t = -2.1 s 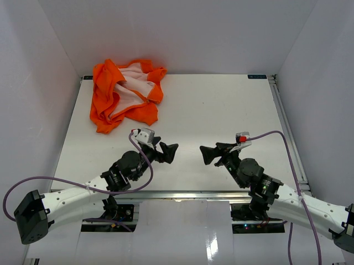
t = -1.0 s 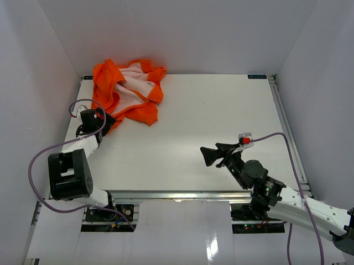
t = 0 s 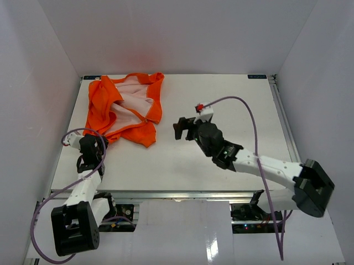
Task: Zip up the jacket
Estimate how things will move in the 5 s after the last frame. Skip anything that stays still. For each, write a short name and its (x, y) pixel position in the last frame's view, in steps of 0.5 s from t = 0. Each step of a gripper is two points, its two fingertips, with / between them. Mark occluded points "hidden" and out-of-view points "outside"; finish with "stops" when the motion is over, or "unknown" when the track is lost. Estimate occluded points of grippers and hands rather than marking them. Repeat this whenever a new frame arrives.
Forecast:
orange jacket with pink lining: (125, 109) (125, 109) (125, 109) (130, 112) (142, 120) (147, 124) (145, 123) (148, 125) (151, 128) stops
robot's left gripper: (100, 141)/(103, 137) (97, 136)/(105, 126) (104, 124)/(112, 117) (116, 111)/(116, 111) (113, 109)/(113, 109) (119, 101)/(119, 101) (96, 94)/(96, 94) (106, 86)/(106, 86) (134, 85)/(134, 85) (143, 87)/(143, 87) (141, 87)/(141, 87)
robot's right gripper: (175, 124)/(192, 121) (156, 112)/(169, 108) (153, 116)/(162, 113) (165, 122)/(165, 122) (186, 125)/(186, 125) (193, 129)/(193, 129) (195, 129)/(195, 129) (192, 130)/(201, 129) (190, 125)/(201, 123) (185, 128)/(197, 125) (184, 128)/(195, 124)

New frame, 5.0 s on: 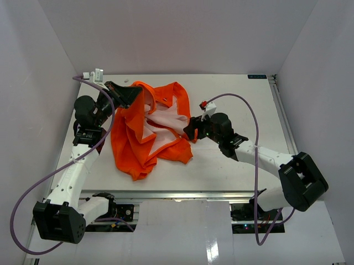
orange jacket with pink lining: (152, 129) (150, 130) (148, 134) (148, 133) (149, 134) (155, 137) (166, 138) (178, 138) stops
robot's left gripper: (141, 87)/(141, 87) (105, 92)/(109, 89) (129, 105)/(139, 101) (139, 121)/(149, 118) (127, 113)/(138, 109) (139, 115)/(149, 113) (140, 133)/(151, 132) (133, 136)/(145, 133) (119, 136)/(128, 129) (103, 122)/(113, 114) (102, 123)/(114, 115)
robot's right gripper: (184, 129)/(195, 124) (187, 132)/(199, 129) (186, 136)/(197, 134) (187, 131)/(190, 130) (188, 98)/(188, 98) (191, 93)/(191, 93) (236, 99)/(236, 99) (247, 119)/(257, 122) (189, 126)/(202, 117) (154, 161)/(158, 147) (145, 169)/(147, 157)

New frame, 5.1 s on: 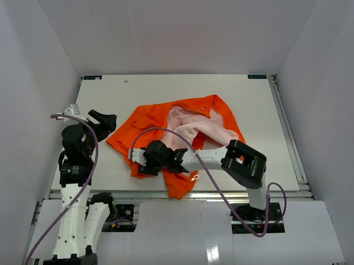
orange jacket with pink lining: (176, 139) (176, 139) (178, 136) (179, 132) (189, 128) (199, 128) (198, 132) (192, 124) (179, 119) (173, 122) (176, 126)
robot's left gripper: (102, 123)/(114, 115) (107, 125)/(118, 117) (121, 135)/(131, 129) (128, 134)/(138, 129) (130, 140)/(140, 134) (135, 142)/(145, 137) (142, 145)/(146, 143) (128, 101)/(128, 101) (98, 53)/(98, 53) (109, 55)/(109, 55) (156, 66)/(156, 66)
robot's right gripper: (145, 170)/(146, 158) (144, 145)/(144, 145) (176, 86)/(176, 86) (192, 51)/(192, 51) (234, 38)/(234, 38) (237, 45)/(237, 45) (232, 55)/(232, 55) (229, 58)/(229, 58) (233, 61)/(233, 61) (218, 77)/(218, 77) (222, 97)/(223, 96)

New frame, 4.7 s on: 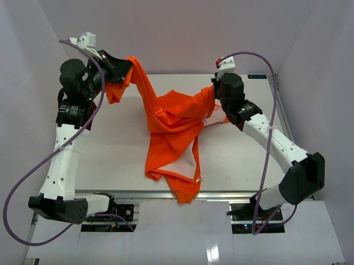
orange jacket with pink lining: (174, 125) (178, 127) (181, 129) (183, 132) (184, 135) (186, 134) (204, 130) (208, 131) (207, 132) (140, 111) (167, 134)
robot's left gripper: (132, 61)/(132, 61) (163, 54)/(163, 54) (195, 58)/(195, 58) (154, 71)/(164, 66) (102, 77)/(114, 68) (105, 97)/(116, 88) (144, 113)/(154, 108) (174, 128)/(184, 126) (180, 125)/(180, 125) (114, 34)/(114, 34) (143, 50)/(143, 50)
robot's right gripper: (218, 83)/(218, 83) (229, 97)/(232, 97) (216, 109)/(234, 109) (163, 147)/(176, 138) (141, 154)/(155, 143) (158, 151)/(160, 150) (209, 126)/(209, 126) (213, 128)/(213, 128) (212, 129)/(212, 129) (185, 126)/(185, 126) (209, 129)/(209, 129)

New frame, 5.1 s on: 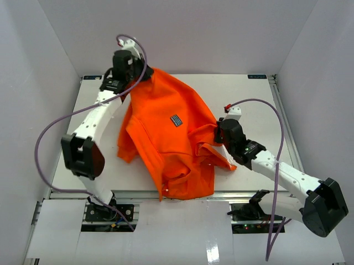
orange jacket with pink lining: (173, 138) (185, 142) (187, 142) (187, 141) (188, 141) (188, 141) (186, 139) (183, 134) (186, 132) (191, 126) (189, 126)
robot's left gripper: (152, 70)/(152, 70) (145, 82)/(157, 80) (136, 131)/(146, 127) (147, 144)/(156, 141) (147, 147)/(157, 145) (153, 160)/(161, 160) (159, 159)/(159, 159) (142, 131)/(142, 131) (157, 89)/(157, 89) (171, 83)/(174, 83) (148, 86)/(163, 85)
robot's right gripper: (215, 130)/(215, 130) (214, 116)/(228, 116) (174, 172)/(188, 164) (182, 175)/(190, 171) (174, 184)/(190, 175) (173, 195)/(186, 187) (187, 185)/(188, 185) (196, 153)/(196, 153) (223, 95)/(224, 95) (213, 101)/(226, 99) (204, 117)/(215, 114)

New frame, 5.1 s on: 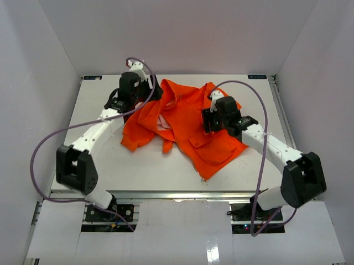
robot's left gripper: (147, 92)/(162, 91) (163, 145)/(173, 145) (182, 160)/(191, 161) (188, 161)/(197, 160) (193, 161)/(193, 161) (198, 154)/(198, 154) (198, 157)/(198, 157) (199, 154)/(199, 154) stops
robot's right gripper: (202, 127)/(212, 123) (199, 167)/(204, 163) (197, 171)/(201, 169) (199, 164)/(203, 162) (201, 166)/(209, 162) (196, 173)/(203, 166) (194, 169)/(202, 161) (196, 164)/(205, 159) (191, 166)/(202, 161) (191, 167)/(201, 162) (188, 167)/(197, 163)

